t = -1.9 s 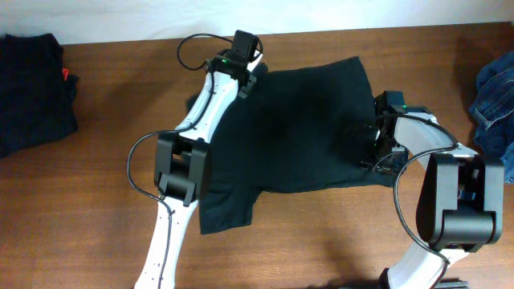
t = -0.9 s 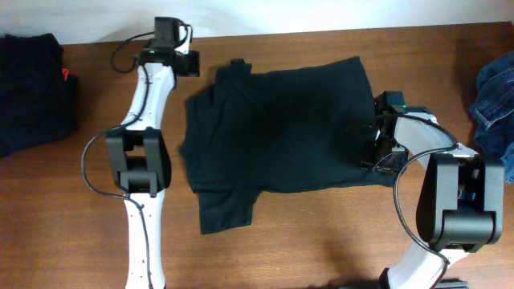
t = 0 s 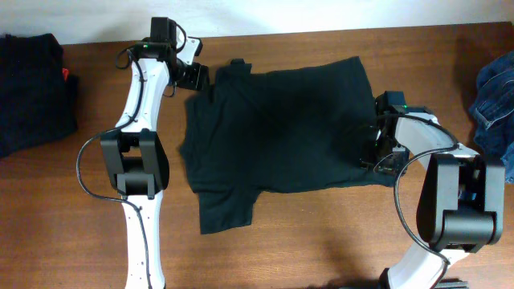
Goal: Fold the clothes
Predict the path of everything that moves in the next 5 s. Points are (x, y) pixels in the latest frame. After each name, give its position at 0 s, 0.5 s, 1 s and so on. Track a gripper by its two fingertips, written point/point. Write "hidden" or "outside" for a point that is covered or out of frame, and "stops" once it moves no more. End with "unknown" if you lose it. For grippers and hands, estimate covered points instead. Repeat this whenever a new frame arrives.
robot's left gripper: (187, 78)/(210, 82) (186, 81)/(210, 87) (189, 78)/(213, 85) (188, 77)/(211, 85) (188, 81)/(211, 90) (161, 77)/(186, 84) (146, 78)/(173, 79) (167, 58)/(190, 59) (186, 62)/(207, 67) (184, 70)/(205, 74) (169, 66)/(190, 69)

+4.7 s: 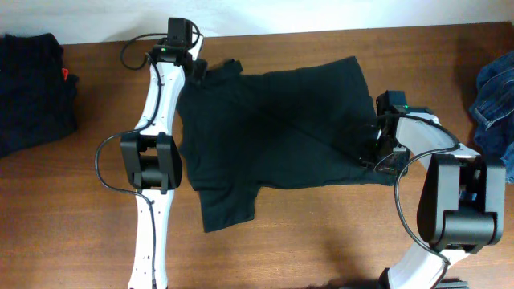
robot's left gripper: (179, 68)/(200, 73) (157, 67)/(178, 67) (197, 48)/(220, 59) (212, 57)/(232, 73) (222, 62)/(239, 76) (230, 64)/(237, 70) (211, 52)/(218, 56) (195, 49)/(217, 56) (210, 54)/(233, 66) (223, 58)/(237, 67) (224, 66)/(235, 72)

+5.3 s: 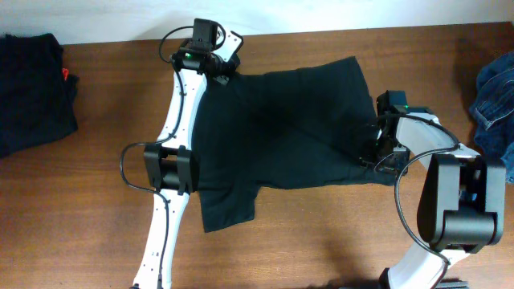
robot's left gripper: (226, 64)/(233, 68) (205, 50)/(217, 53) (188, 49)/(214, 53) (159, 69)/(184, 68) (173, 70)/(197, 70) (183, 72)/(207, 73) (175, 76)/(199, 77) (162, 76)/(187, 77) (129, 54)/(167, 49) (156, 77)/(194, 70) (188, 130)/(227, 130)
robot's right gripper: (365, 167)/(389, 172) (365, 166)/(389, 172) (365, 166)/(389, 172) (365, 166)/(389, 172) (365, 166)/(389, 172) (365, 166)/(389, 172) (365, 166)/(389, 172) (365, 166)/(389, 172) (362, 164)/(394, 171) (360, 126)/(397, 131) (359, 133)/(397, 137)

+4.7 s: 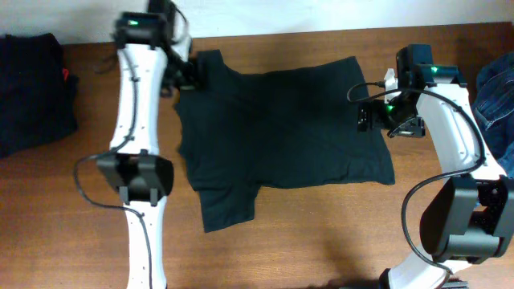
robot's left gripper: (176, 99)/(213, 94) (192, 143)/(232, 143) (196, 190)/(233, 187) (185, 207)/(221, 199) (171, 216)/(207, 205) (172, 191)/(210, 182) (176, 189)/(213, 180) stops
robot's right gripper: (359, 129)/(396, 133) (359, 134)/(397, 137) (359, 133)/(396, 136) (359, 132)/(396, 135) (369, 138)/(407, 145) (379, 149)/(417, 163) (373, 176)/(399, 186) (372, 171)/(397, 180) (371, 172)/(396, 181) (370, 178)/(391, 186) (377, 183)/(383, 186)

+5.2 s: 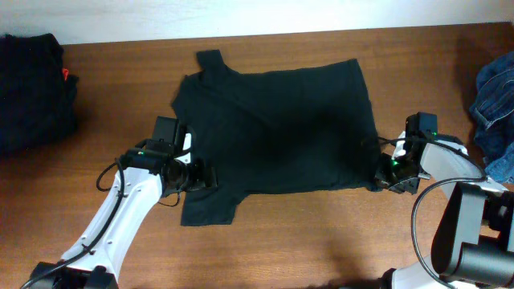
dark T-shirt: (272, 135) (272, 135) (272, 135) (272, 135) (272, 135) (272, 135) (272, 135) (274, 134) (272, 128) (270, 121) (269, 117)
robot's left gripper: (178, 185)/(214, 177) (178, 185)/(214, 177) (182, 186)/(210, 180) (173, 210)/(209, 202) (177, 217)/(209, 209) (180, 217)/(209, 210) (192, 213)/(192, 213) (192, 199)/(192, 199) (181, 188)/(181, 188) (176, 169)/(176, 169) (175, 155)/(175, 155)
robot's right gripper: (377, 183)/(382, 185) (375, 186)/(382, 189) (379, 190)/(379, 190) (381, 182)/(381, 182) (381, 181)/(381, 181) (381, 181)/(381, 181) (381, 181)/(381, 181) (383, 181)/(383, 181) (388, 164)/(388, 164) (387, 154)/(387, 154) (377, 138)/(377, 138)

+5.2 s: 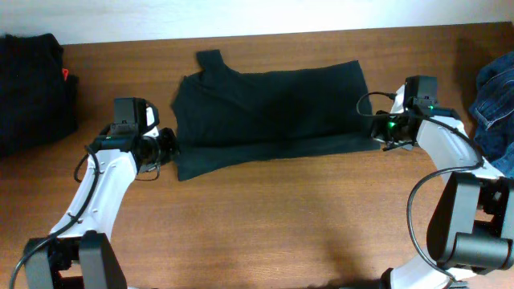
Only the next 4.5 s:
robot's left gripper: (172, 150)/(172, 150) (166, 157)/(179, 150) (159, 141)/(179, 131) (194, 162)/(216, 157) (192, 166)/(214, 163) (201, 170)/(224, 170) (201, 170)/(224, 169) (201, 168)/(226, 167) (198, 167)/(223, 167) (197, 167)/(222, 166)
robot's right gripper: (375, 133)/(375, 133) (372, 128)/(381, 132) (364, 120)/(394, 129) (365, 131)/(383, 134) (362, 137)/(362, 137) (360, 146)/(361, 146) (359, 142)/(359, 142) (358, 145)/(358, 145) (354, 132)/(356, 132) (341, 108)/(369, 111)

